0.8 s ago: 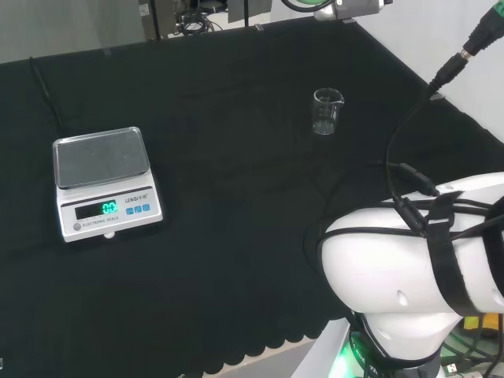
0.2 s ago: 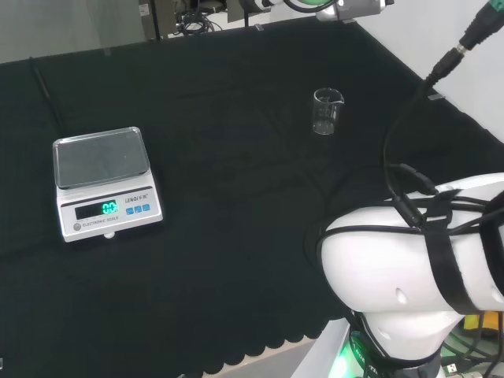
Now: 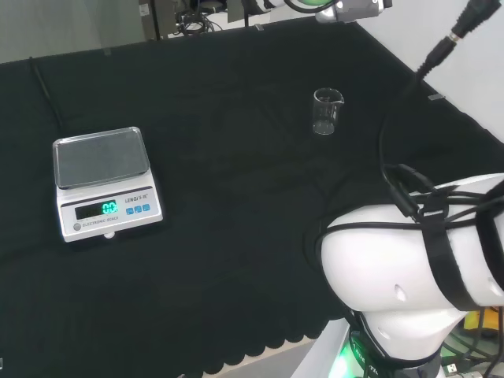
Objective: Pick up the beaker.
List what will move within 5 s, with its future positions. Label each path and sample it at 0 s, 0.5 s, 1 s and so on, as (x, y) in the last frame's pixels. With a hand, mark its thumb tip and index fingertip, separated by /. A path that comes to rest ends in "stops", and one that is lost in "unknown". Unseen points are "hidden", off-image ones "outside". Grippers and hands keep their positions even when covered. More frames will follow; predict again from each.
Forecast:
white robot hand: (247, 8)/(293, 2) (263, 15)/(307, 6) (290, 36)/(333, 22) (318, 49)/(360, 33) (321, 55)/(362, 41) (313, 71)/(354, 56) (311, 85)/(351, 70) (309, 96)/(348, 81) (307, 100)/(346, 85) (309, 107)/(345, 91) (315, 113)/(342, 95)

